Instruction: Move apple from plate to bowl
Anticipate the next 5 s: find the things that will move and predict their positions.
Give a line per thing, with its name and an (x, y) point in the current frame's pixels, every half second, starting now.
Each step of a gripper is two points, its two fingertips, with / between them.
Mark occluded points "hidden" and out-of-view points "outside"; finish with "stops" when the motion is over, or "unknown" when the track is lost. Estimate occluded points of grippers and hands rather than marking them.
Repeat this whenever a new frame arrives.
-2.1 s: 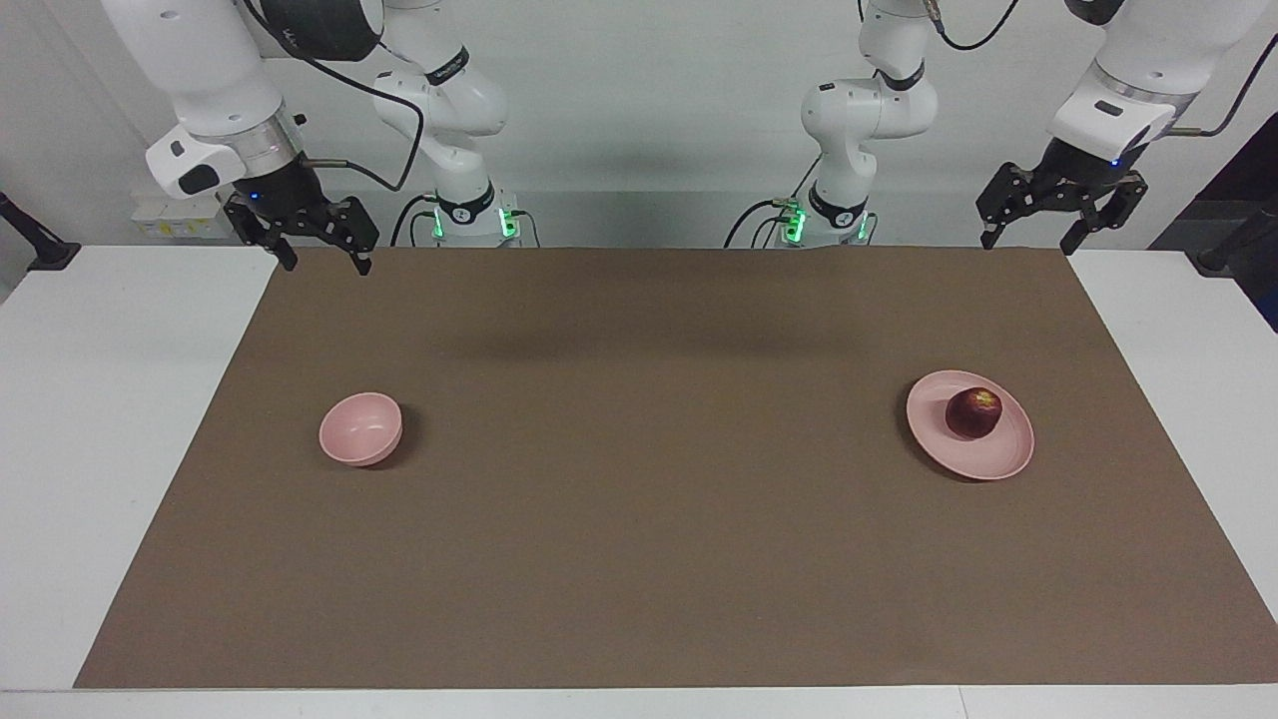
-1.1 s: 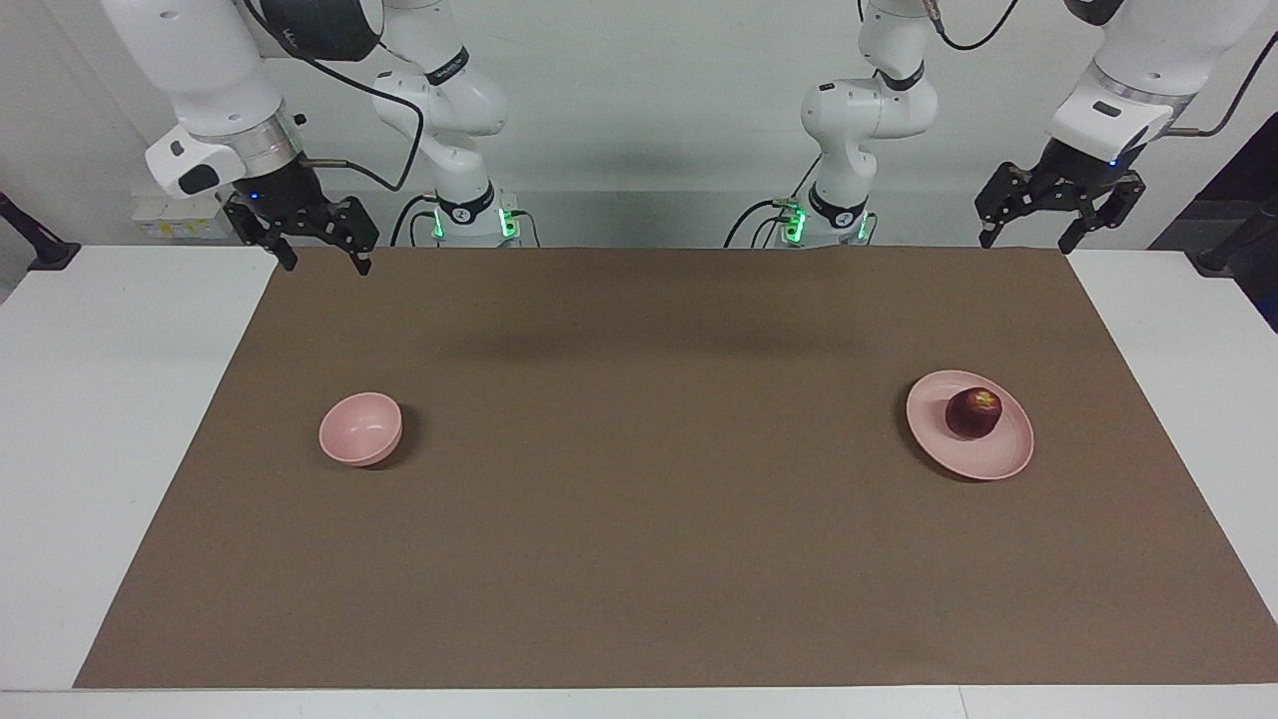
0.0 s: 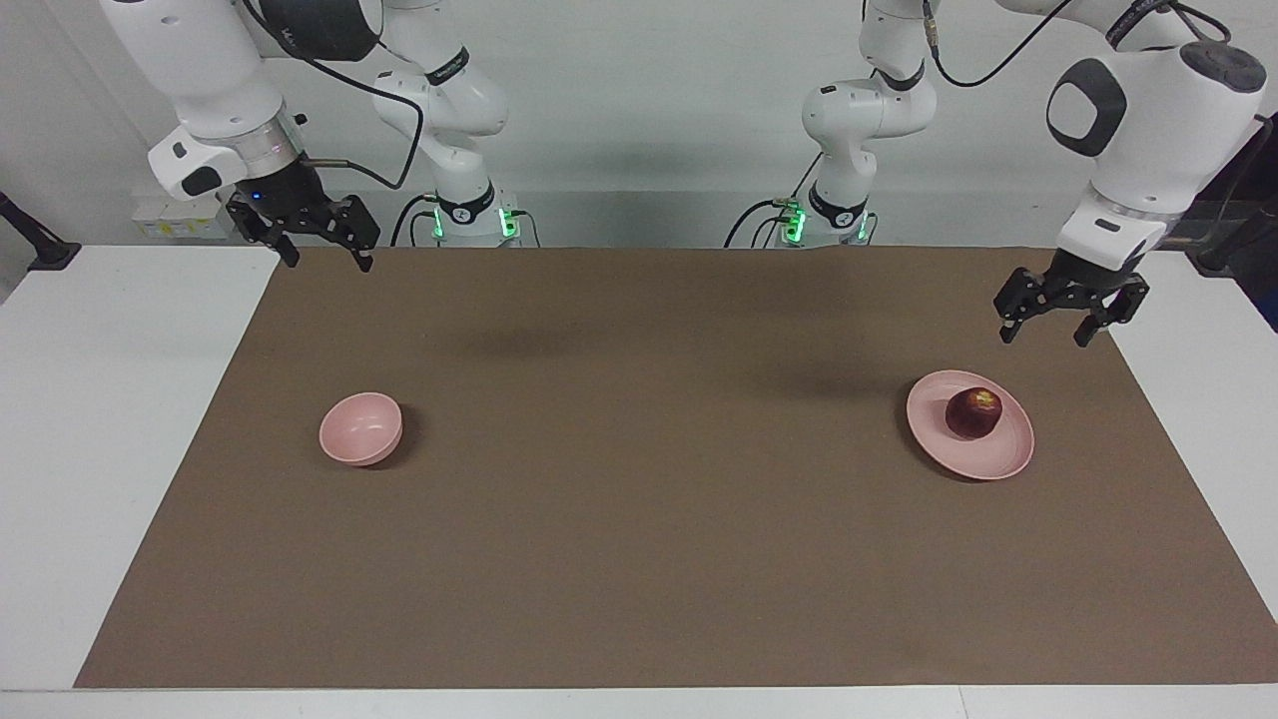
dark red apple: (972, 411) (972, 411) (975, 412) (980, 413) (984, 410) (968, 401) (890, 393) (776, 366) (725, 349) stops
robot's left gripper: (1008, 337)/(1078, 340) (977, 393)/(1037, 395) (960, 414)/(1014, 415) (957, 415)/(1002, 415) (963, 409)/(1012, 411) (904, 394)/(949, 402) (825, 380)/(861, 395) (744, 351)/(777, 372) (706, 333)/(740, 358) stops
robot's right gripper: (298, 262)/(366, 266) (306, 245)/(372, 250) (355, 244)/(418, 248) (435, 271)/(486, 286) (531, 293)/(572, 319) (582, 285)/(612, 318) (660, 303)/(672, 343) (690, 342)/(697, 387) (703, 343)/(711, 386) (705, 341)/(714, 383) (686, 351)/(694, 393)

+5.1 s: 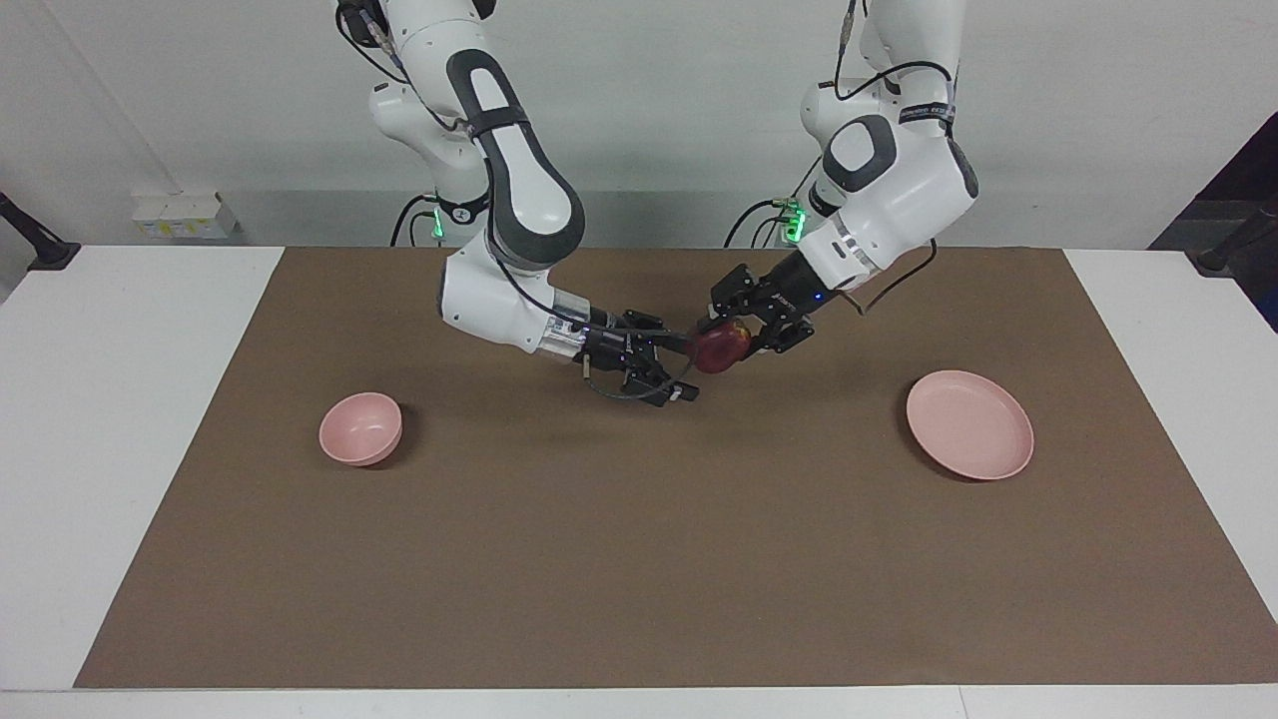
dark red apple: (719, 346) (717, 348) (715, 350) (715, 350) (687, 364) (584, 404) (481, 423) (414, 421) (357, 420) (363, 430) (367, 431)
robot's left gripper: (700, 332)/(735, 357) (700, 336)/(736, 360) (692, 337)/(728, 360) (693, 338)/(728, 360) (700, 333)/(744, 362) (805, 373)/(863, 392) (894, 359)/(965, 373) (956, 275)/(1033, 287) (988, 224)/(1067, 234) (993, 196)/(1071, 205) (983, 190)/(1058, 199)
robot's right gripper: (685, 352)/(693, 394) (695, 340)/(706, 381) (704, 328)/(714, 364) (706, 330)/(715, 363) (670, 352)/(679, 384) (575, 390)/(581, 422) (474, 410)/(492, 438) (364, 408)/(391, 431) (336, 409)/(369, 430) (308, 400)/(360, 419) (279, 343)/(343, 353)

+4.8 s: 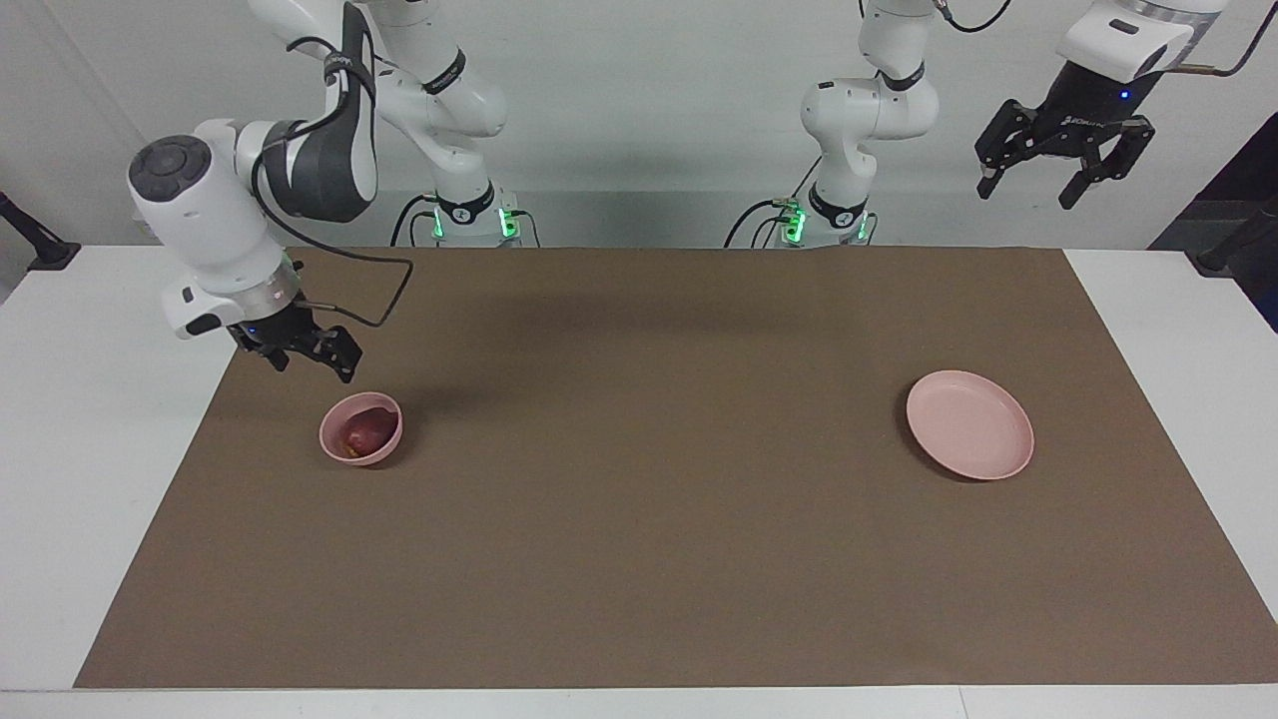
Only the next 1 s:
robot's right gripper: (287, 367)/(348, 378) (273, 296)/(340, 306) (271, 273)/(340, 283)

